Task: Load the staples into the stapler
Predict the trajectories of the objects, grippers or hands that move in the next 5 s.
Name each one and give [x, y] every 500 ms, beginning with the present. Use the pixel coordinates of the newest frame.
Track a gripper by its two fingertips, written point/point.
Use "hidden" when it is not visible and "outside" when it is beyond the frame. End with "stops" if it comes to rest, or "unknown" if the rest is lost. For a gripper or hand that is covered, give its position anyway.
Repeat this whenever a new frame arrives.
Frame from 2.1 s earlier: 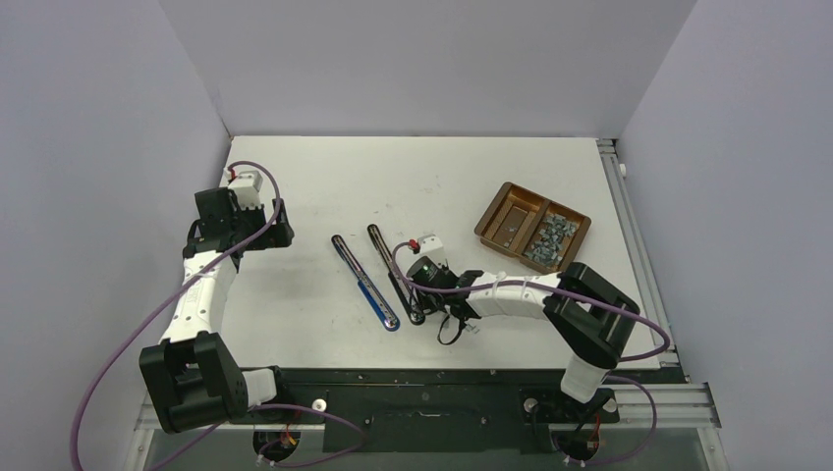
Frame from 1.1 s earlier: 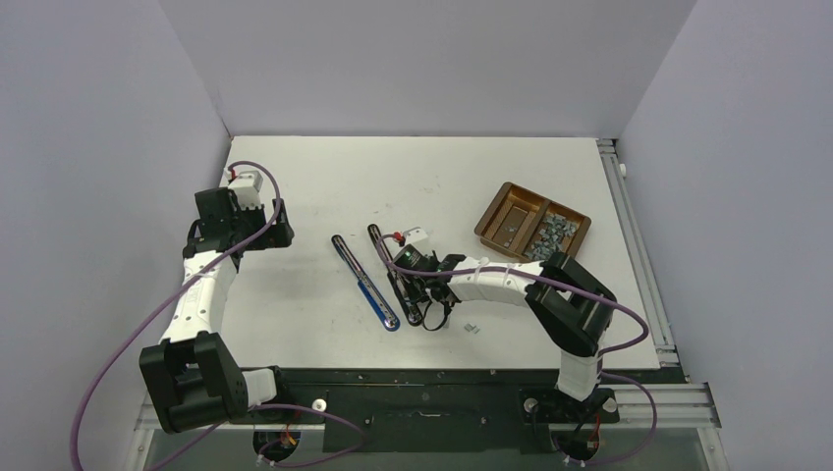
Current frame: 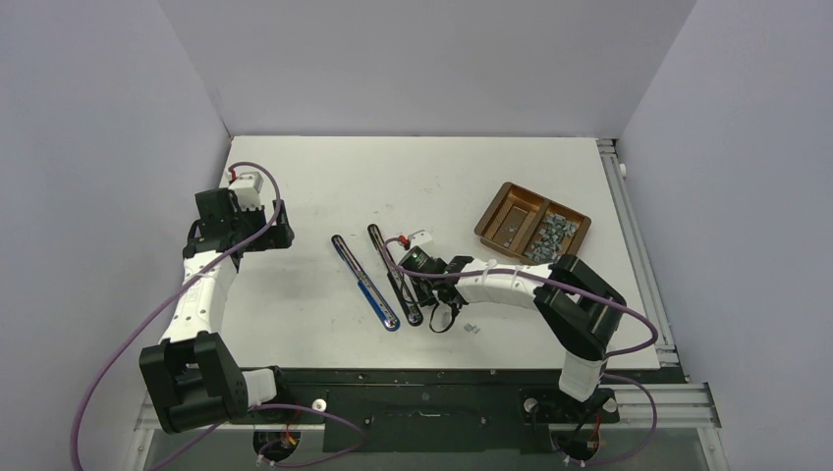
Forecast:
robot's right gripper: [426, 295]/[435, 291] [427, 295]/[434, 291] [427, 294]/[431, 292] [428, 286]/[432, 284] [406, 276]/[411, 274] [384, 292]/[388, 290] [407, 294]/[411, 292] [477, 292]/[482, 292] [485, 305]/[489, 305] [477, 306]/[489, 305] [477, 303]/[489, 303]

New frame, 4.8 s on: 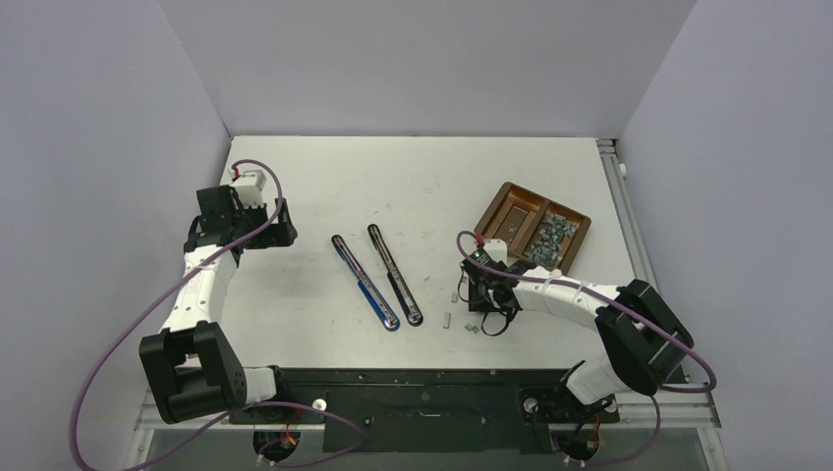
robot's left gripper: [260, 234]/[296, 232] [260, 234]/[296, 232] [259, 233]/[296, 232] [259, 233]/[295, 232] [259, 233]/[295, 232] [259, 233]/[295, 232] [256, 233]/[293, 232] [252, 235]/[289, 233] [254, 244]/[292, 240] [258, 248]/[294, 244] [264, 252]/[299, 248]
robot's right gripper: [477, 306]/[490, 305] [478, 303]/[490, 303] [481, 308]/[490, 307] [480, 307]/[489, 306] [481, 306]/[486, 306] [474, 294]/[479, 294] [427, 273]/[432, 272] [397, 288]/[402, 285] [393, 288]/[397, 286] [376, 291]/[380, 288] [374, 298]/[378, 295]

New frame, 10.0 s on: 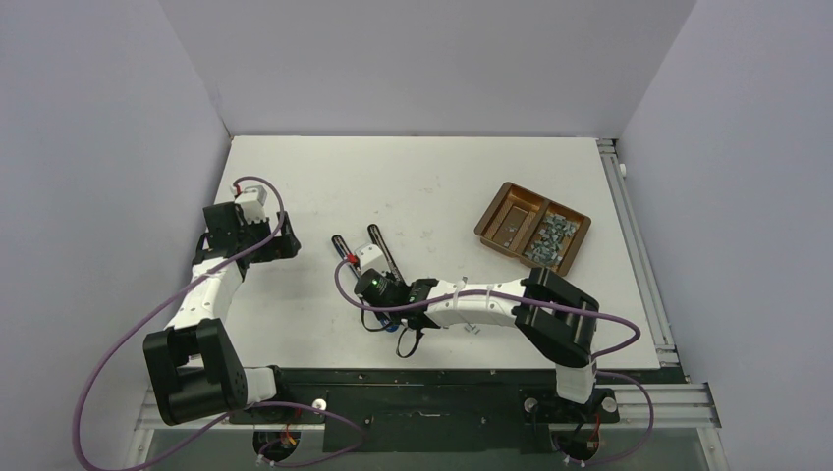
robot's right gripper: [377, 300]/[381, 298] [376, 306]/[385, 300] [375, 296]/[388, 288] [416, 281]/[427, 277] [435, 308]/[452, 303] [440, 318]/[455, 315] [438, 317]/[451, 314] [437, 315]/[444, 313] [441, 312]/[445, 310] [413, 267]/[418, 265] [399, 276]/[403, 273]

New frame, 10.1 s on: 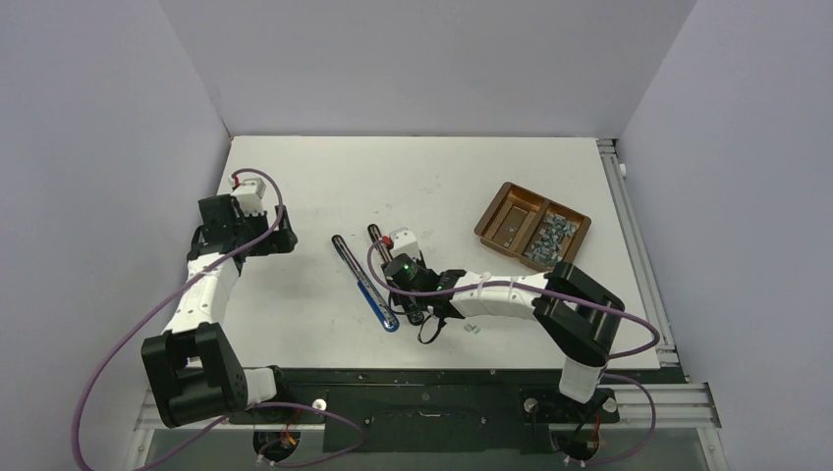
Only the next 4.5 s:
robot's right gripper: [396, 287]/[411, 281] [369, 284]/[385, 275] [371, 298]/[384, 291] [375, 300]/[386, 294] stops

